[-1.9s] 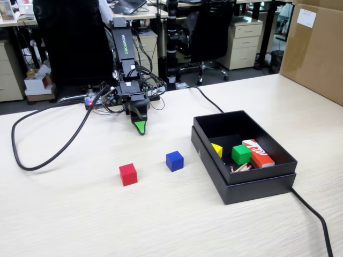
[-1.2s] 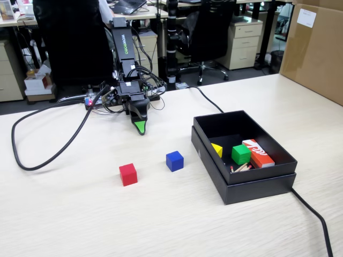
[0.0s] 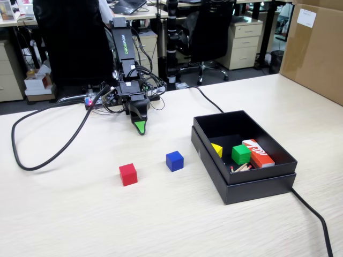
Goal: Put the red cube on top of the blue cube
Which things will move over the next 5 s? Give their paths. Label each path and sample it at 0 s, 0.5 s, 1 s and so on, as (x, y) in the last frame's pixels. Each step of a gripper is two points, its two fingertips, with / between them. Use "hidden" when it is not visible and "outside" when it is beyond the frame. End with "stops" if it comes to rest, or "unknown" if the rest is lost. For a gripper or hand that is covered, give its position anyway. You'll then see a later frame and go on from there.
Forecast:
red cube: (128, 175) (128, 175) (128, 175) (128, 175) (128, 175) (128, 175) (128, 175) (128, 175) (128, 174) (128, 173) (127, 164)
black robot gripper: (143, 134)/(142, 133) (143, 134)/(142, 133) (141, 128)/(140, 131) (139, 122)/(138, 128) (135, 126)/(134, 127) (128, 138)/(128, 130) (127, 165)/(127, 152) (127, 177)/(127, 162) (124, 182)/(124, 168) (125, 182)/(124, 169) (124, 175)/(124, 162)

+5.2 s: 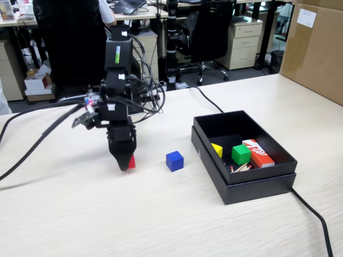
red cube: (126, 159) (163, 123) (174, 140) (177, 144) (175, 145) (174, 145) (174, 148) (175, 149) stops
black robot gripper: (124, 170)/(123, 157) (162, 133)/(158, 124) (173, 150)/(168, 139) (176, 154)/(171, 143) (175, 156)/(170, 145) (174, 156)/(169, 145) (173, 158)/(169, 147) (175, 159)/(169, 148) (178, 160)/(169, 149) (176, 147)/(166, 141) (169, 130)/(160, 132)

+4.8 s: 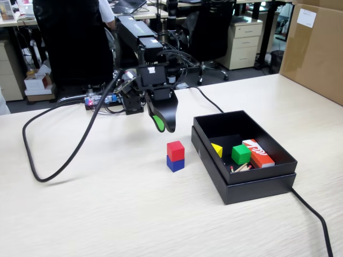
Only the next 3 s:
black robot gripper: (171, 132)/(162, 131) (165, 128)/(157, 133) (158, 125)/(153, 134) (151, 122)/(148, 135) (149, 130)/(148, 134) (148, 135)/(147, 134) (148, 135)/(147, 134)

